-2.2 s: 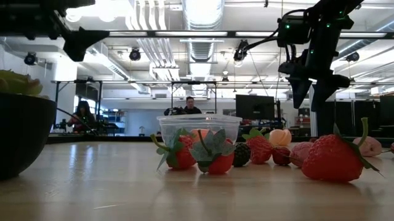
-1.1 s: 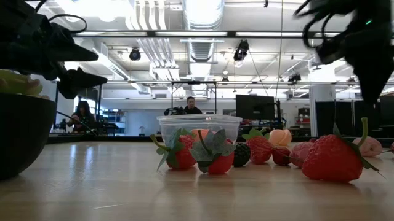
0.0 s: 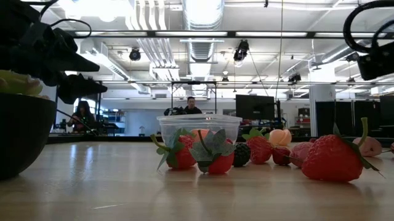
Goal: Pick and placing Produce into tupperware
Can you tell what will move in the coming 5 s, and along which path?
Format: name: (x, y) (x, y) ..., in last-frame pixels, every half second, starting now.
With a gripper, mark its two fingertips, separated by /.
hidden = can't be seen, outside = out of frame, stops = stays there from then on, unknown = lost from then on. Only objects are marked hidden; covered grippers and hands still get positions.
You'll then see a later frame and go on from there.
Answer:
pale pink fruit: (367, 147) (367, 147) (367, 147) (367, 147) (367, 147) (367, 147) (367, 147) (367, 147) hidden (316, 146) (316, 146)
robot's right gripper: outside outside outside (389, 154)/outside outside outside outside outside (282, 99)/(288, 104) (218, 98)/(223, 102) (210, 112)/(218, 114)

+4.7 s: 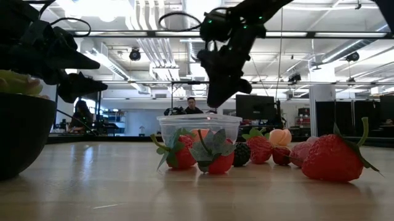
robot's right gripper: (211, 106)/(216, 109) (209, 97)/(219, 101) (235, 102)/(240, 105) (241, 120)/(247, 122) (232, 135)/(242, 135) (223, 147)/(234, 146) (222, 149)/(230, 148) (224, 149)/(230, 147) (226, 139)/(230, 138) (239, 107)/(242, 107) (213, 97)/(217, 98)

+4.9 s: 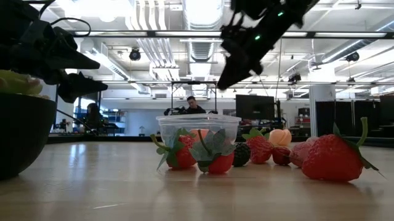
robot's right gripper: (218, 90)/(222, 90) (210, 111)/(218, 109) (279, 117)/(284, 117) (306, 123)/(320, 128) (317, 131)/(323, 131) (308, 135)/(316, 134) (312, 146)/(323, 144) (309, 147)/(319, 145) (309, 147)/(315, 147) (310, 147)/(313, 147) (249, 95)/(252, 98)

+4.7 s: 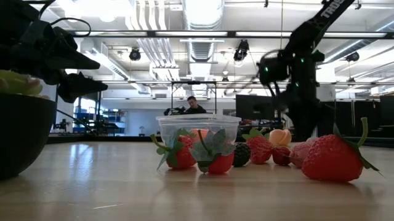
robot's right gripper: (301, 142)/(305, 142) (220, 78)/(224, 82) (196, 101)/(202, 104) (235, 107)/(244, 107) (248, 126)/(256, 125) (250, 138)/(257, 137) (252, 139)/(258, 138) (257, 144)/(263, 143) (252, 142)/(257, 142) (251, 142)/(254, 142) (224, 103)/(227, 106)

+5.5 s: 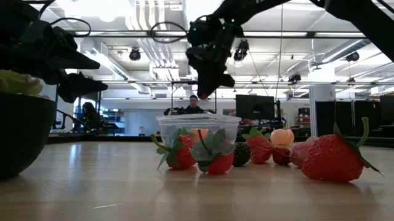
red raspberry: hidden hidden hidden hidden hidden hidden hidden hidden (263, 126) (238, 95) (198, 110)
robot's right gripper: (201, 97)/(205, 100) (210, 104)/(218, 106) (257, 119)/(262, 118) (264, 133)/(268, 130) (266, 139)/(270, 136) (265, 139)/(270, 137) (266, 141)/(270, 139) (271, 144)/(274, 143) (268, 142)/(271, 141) (234, 96)/(238, 99) (196, 99)/(202, 103)

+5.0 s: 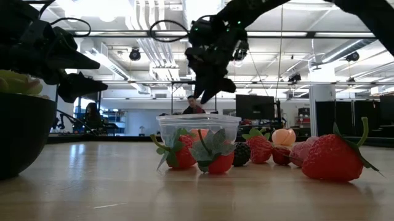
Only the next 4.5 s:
robot's right gripper: (196, 99)/(202, 103) (229, 94)/(236, 94) (269, 103)/(281, 104) (281, 124)/(299, 125) (277, 134)/(299, 135) (276, 142)/(298, 143) (271, 143)/(292, 144) (273, 144)/(294, 144) (274, 142)/(293, 143) (274, 139)/(291, 140)

